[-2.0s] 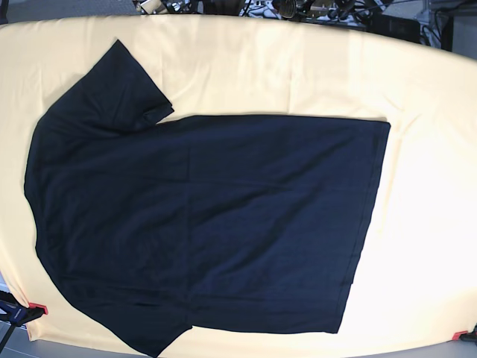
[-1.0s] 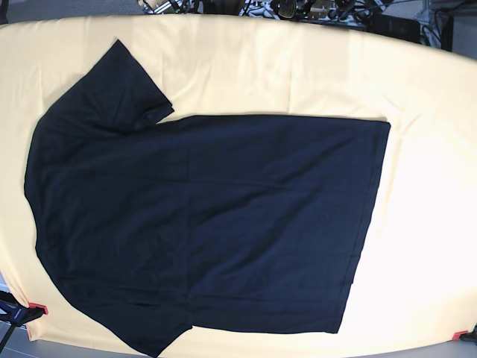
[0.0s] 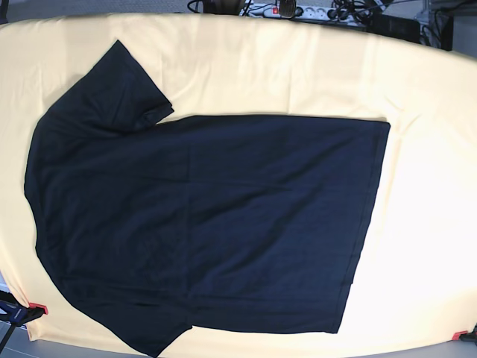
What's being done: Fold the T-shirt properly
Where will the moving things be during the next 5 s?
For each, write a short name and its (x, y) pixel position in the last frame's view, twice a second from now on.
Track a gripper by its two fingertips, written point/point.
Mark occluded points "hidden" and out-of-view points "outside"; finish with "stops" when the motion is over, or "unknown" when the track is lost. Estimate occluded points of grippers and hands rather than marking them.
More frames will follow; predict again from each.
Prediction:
robot's left gripper: outside outside outside outside (358, 12)/(358, 12) (360, 76)/(359, 75) (383, 122)/(382, 120) (378, 144)/(375, 115) (378, 165)/(375, 137) (371, 157)/(368, 128) (370, 157)/(368, 128)
robot's right gripper: outside outside outside outside outside (130, 56)/(129, 57) (113, 84)/(112, 85) (115, 82)/(114, 83) (118, 80)/(117, 81) stops

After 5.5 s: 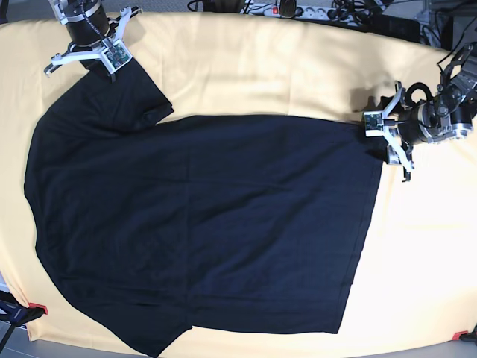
dark navy T-shirt: (194, 210) (194, 211) (193, 212) (193, 211) (192, 215) (192, 214) (192, 213) (192, 213) (190, 213) (192, 202) (196, 182)
robot's left gripper: (358, 150)/(356, 125) (365, 142)/(365, 140) (366, 154)/(366, 153) (365, 153)/(364, 147) (371, 153)/(370, 151) (371, 154)/(371, 153) (371, 154)/(370, 152) (371, 154)/(370, 152) (370, 154)/(370, 152) (369, 133)/(369, 131) (381, 87)/(381, 85)
robot's right gripper: (117, 79)/(116, 80) (117, 79)/(116, 80) (117, 79)/(116, 80) (117, 79)/(116, 80) (113, 78)/(112, 79) (90, 96)/(79, 103) (85, 117)/(69, 126) (72, 120)/(66, 124) (63, 128)/(61, 129) (59, 109)/(58, 110) (49, 85)/(47, 86)

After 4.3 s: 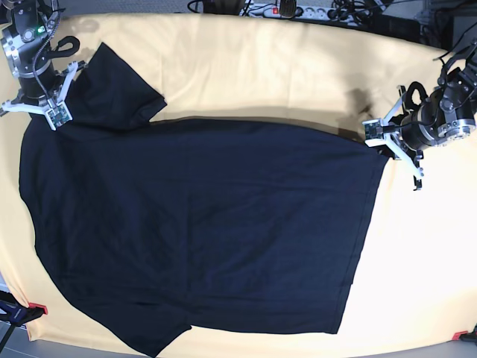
dark navy T-shirt: (189, 211) (196, 189) (197, 171) (198, 152) (196, 147) (191, 163) (190, 170) (190, 173) stops
robot's left gripper: (371, 155)/(371, 153) (378, 100)/(378, 98) (382, 81)/(382, 79) (401, 54)/(401, 52) (396, 70)/(396, 68) (358, 134)/(358, 132) (367, 172)/(366, 170) (365, 176)/(365, 175) (379, 184)/(363, 155) stops
robot's right gripper: (57, 123)/(56, 123) (59, 91)/(58, 92) (43, 61)/(42, 62) (45, 24)/(44, 25) (44, 48)/(42, 49) (48, 110)/(47, 111) (51, 128)/(50, 129) (51, 143)/(50, 143) (85, 111)/(60, 131) (109, 63)/(88, 84) (115, 63)/(107, 72)

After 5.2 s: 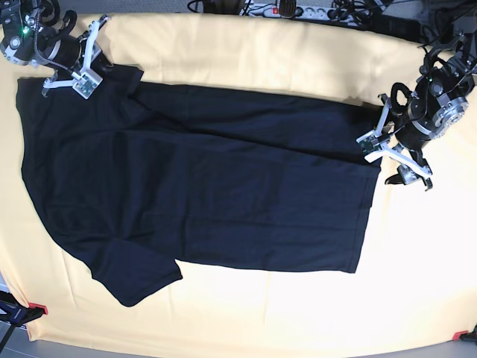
robot's left gripper: (378, 185)/(363, 155) (378, 185)/(363, 155) (378, 185)/(363, 155) (378, 185)/(363, 155) (378, 185)/(363, 155) (399, 200)/(378, 175) (358, 141)/(354, 108) (358, 106)/(355, 73) (366, 124)/(364, 94) (365, 148)/(361, 118) (360, 133)/(359, 102)
robot's right gripper: (113, 61)/(107, 69) (96, 84)/(94, 87) (95, 150)/(93, 152) (88, 179)/(86, 181) (106, 194)/(104, 196) (85, 226)/(54, 235) (120, 159)/(102, 184) (117, 79)/(102, 107) (122, 56)/(103, 79) (126, 54)/(107, 77) (126, 54)/(107, 77)

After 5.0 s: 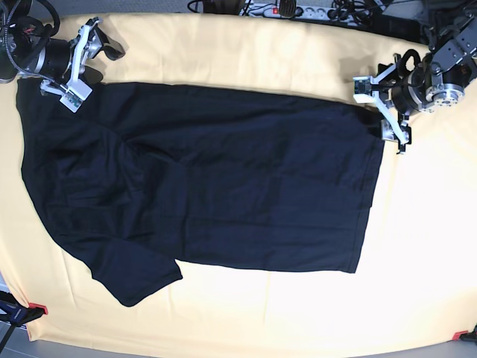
dark navy T-shirt: (192, 179) (192, 179) (192, 179) (192, 180) (191, 181) (191, 181) (192, 181) (192, 181) (191, 184) (194, 181) (195, 160)
robot's left gripper: (360, 133)/(359, 102) (370, 143)/(367, 114) (377, 161)/(371, 132) (368, 142)/(365, 121) (372, 144)/(372, 142) (372, 144)/(372, 142) (368, 145)/(367, 143) (366, 145)/(366, 143) (366, 145)/(366, 143) (364, 120)/(364, 118) (374, 96)/(374, 94)
robot's right gripper: (126, 54)/(107, 77) (126, 54)/(107, 77) (126, 54)/(107, 77) (126, 55)/(107, 78) (100, 63)/(79, 85) (80, 82)/(57, 102) (71, 83)/(54, 96) (72, 88)/(51, 104) (56, 105)/(54, 107) (55, 107)/(52, 109) (53, 75)/(51, 77)

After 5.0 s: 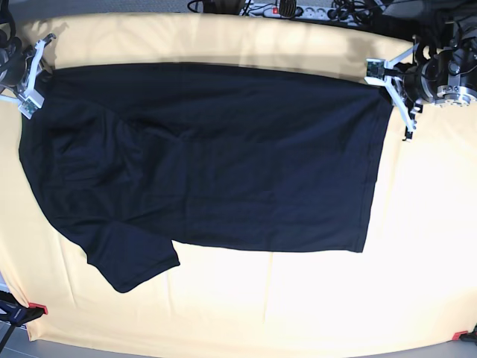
dark navy T-shirt: (195, 160) (196, 140) (194, 125) (195, 116) stops
robot's left gripper: (374, 96)/(374, 94) (375, 58)/(375, 56) (372, 45)/(372, 43) (381, 36)/(381, 33) (382, 40)/(384, 28) (378, 45)/(383, 21) (387, 51)/(387, 51) (395, 162)/(394, 162) (421, 206)/(421, 206) (409, 214)/(401, 215) (373, 208)/(358, 206)
robot's right gripper: (53, 75)/(51, 77) (52, 55)/(50, 57) (51, 28)/(49, 30) (50, 23)/(48, 25) (50, 23)/(48, 25) (45, 24)/(34, 36) (25, 58)/(23, 60) (19, 112)/(18, 113) (11, 157)/(10, 158) stops

